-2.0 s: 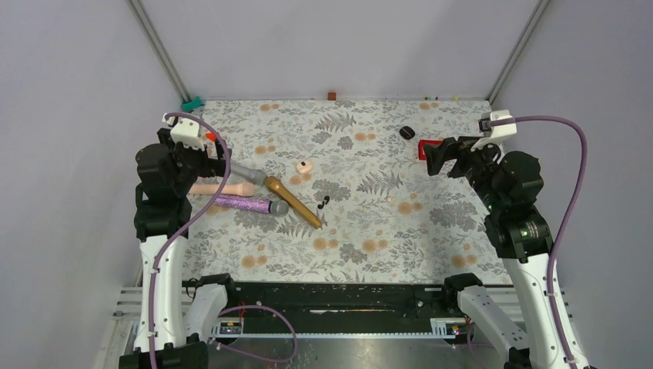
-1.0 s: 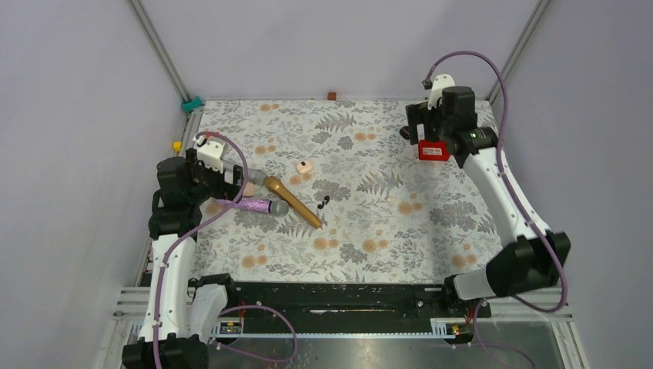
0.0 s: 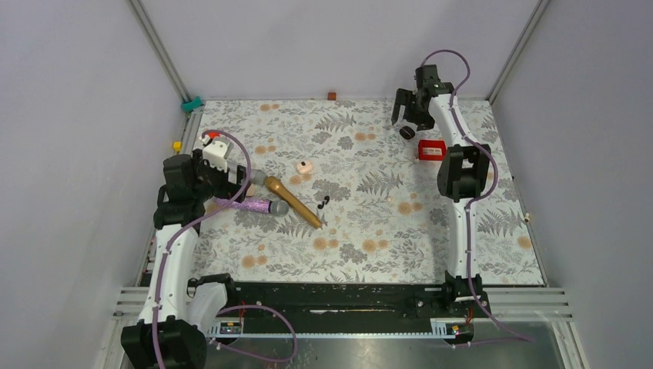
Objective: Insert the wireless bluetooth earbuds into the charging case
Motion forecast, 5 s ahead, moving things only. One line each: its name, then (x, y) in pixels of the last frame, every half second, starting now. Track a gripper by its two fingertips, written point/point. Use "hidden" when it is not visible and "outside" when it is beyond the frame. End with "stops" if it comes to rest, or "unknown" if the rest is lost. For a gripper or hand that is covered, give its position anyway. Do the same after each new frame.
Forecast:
robot's left gripper: (222, 170)/(250, 181) (227, 172)/(253, 183) (234, 174)/(258, 186) stops
robot's right gripper: (394, 123)/(417, 129) (395, 122)/(415, 135) (400, 121)/(419, 134) (398, 124)/(414, 137) (396, 125)/(411, 137) (395, 128)/(406, 137) (395, 129)/(403, 135) (395, 131)/(401, 136) (389, 133)/(400, 142) (399, 99)/(420, 103) (399, 92)/(421, 80)

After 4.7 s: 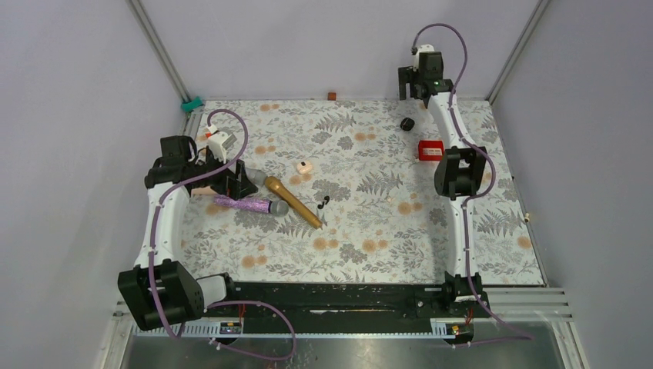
black earbud charging case: (407, 124) hidden hidden hidden hidden hidden hidden (366, 167) (362, 181) (361, 189) (356, 192)
robot's right gripper: (404, 93)/(428, 89) (399, 96)/(418, 81) (407, 111)/(421, 93) (410, 122)/(425, 103) (412, 131)/(433, 119) (414, 139)/(427, 127) (413, 141)/(421, 129) (380, 153)/(384, 143) (357, 189)/(364, 181) (356, 193)/(365, 187) (347, 195)/(365, 184)

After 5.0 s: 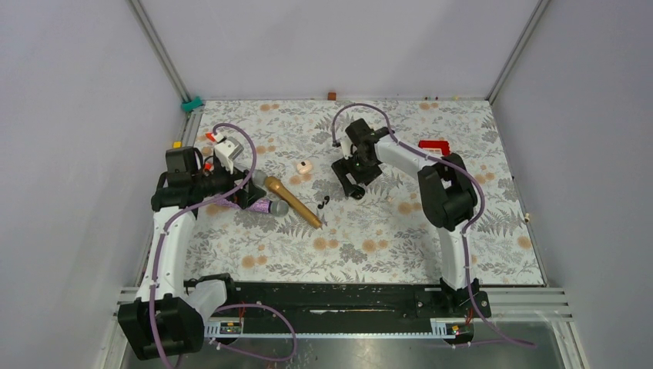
robot's right gripper: (347, 195)/(365, 184) (311, 156)/(331, 146) (298, 174)/(319, 164) (296, 174)/(316, 166) (291, 175)/(309, 168) (287, 171)/(309, 159) (282, 156)/(299, 136) (290, 165)/(295, 141) (305, 171)/(311, 148) (319, 172)/(332, 152) (311, 174)/(322, 153)

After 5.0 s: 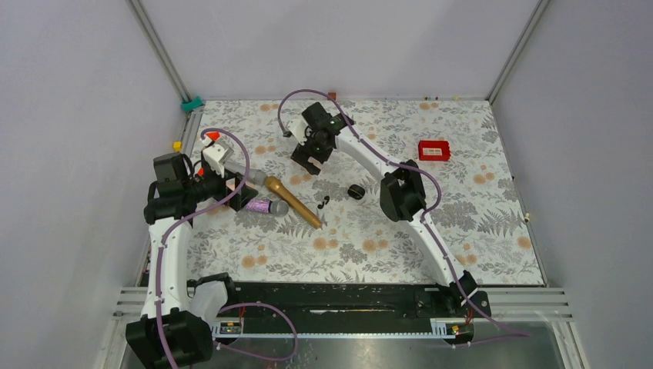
robot's left gripper: (235, 175)/(257, 190) (256, 152)/(275, 168) (298, 134)/(319, 143) (305, 157)/(324, 161) (304, 162)/(325, 166) (301, 165)/(317, 169) (303, 168)/(315, 172) (301, 164)/(312, 169) (301, 164)/(313, 169) (303, 154)/(315, 160) (314, 156)/(323, 167)
robot's right gripper: (311, 174)/(322, 153) (336, 195)/(346, 174) (389, 161)/(412, 148) (402, 159)/(427, 149) (401, 160)/(425, 151) (400, 161)/(424, 152) (395, 158)/(418, 154) (389, 149)/(412, 150) (377, 163)/(397, 160) (377, 167)/(401, 164) (364, 150)/(383, 149)

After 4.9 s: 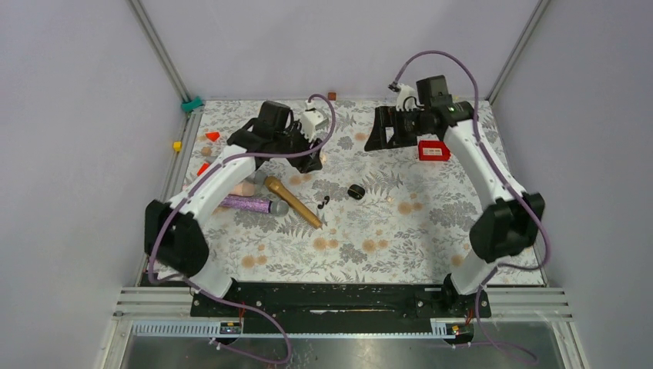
pale pink earbud charging case: (319, 158) (319, 184) (322, 193) (323, 195) stops
robot's left gripper: (313, 155)/(322, 166) (314, 176)/(320, 191) (317, 184)/(321, 200) (319, 187)/(322, 202) (319, 188)/(322, 203) (319, 189)/(322, 204) (319, 188)/(322, 203) (319, 187)/(322, 203) (319, 188)/(322, 204) (319, 188)/(322, 204) (318, 182)/(323, 210)
robot's right gripper: (365, 149)/(385, 147) (348, 167)/(361, 166) (327, 180)/(338, 177) (321, 189)/(327, 188) (321, 191)/(325, 190) (323, 192)/(326, 191) (326, 186)/(330, 187) (323, 192)/(327, 192) stops

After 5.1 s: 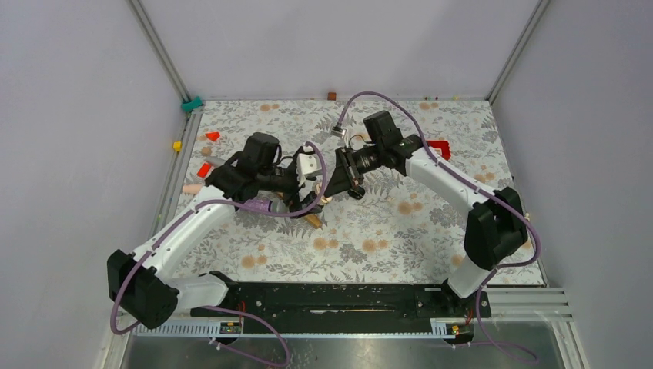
robot's left gripper: (316, 179)/(322, 209) (316, 175)/(315, 204) (330, 199)/(323, 221) (332, 207)/(327, 219) (333, 206)/(329, 217) (336, 206)/(334, 212) (336, 205)/(334, 211) (334, 207)/(332, 212) (333, 207)/(332, 213) (326, 205)/(324, 211) (319, 210)/(318, 215)
robot's right gripper: (325, 195)/(326, 194) (336, 201)/(337, 199) (341, 208)/(341, 205) (336, 203)/(336, 200) (335, 202)/(335, 199) (337, 202)/(337, 199) (337, 202)/(337, 198) (336, 205)/(341, 186) (348, 184)/(360, 167) (368, 150)/(391, 133) (383, 158)/(404, 152)

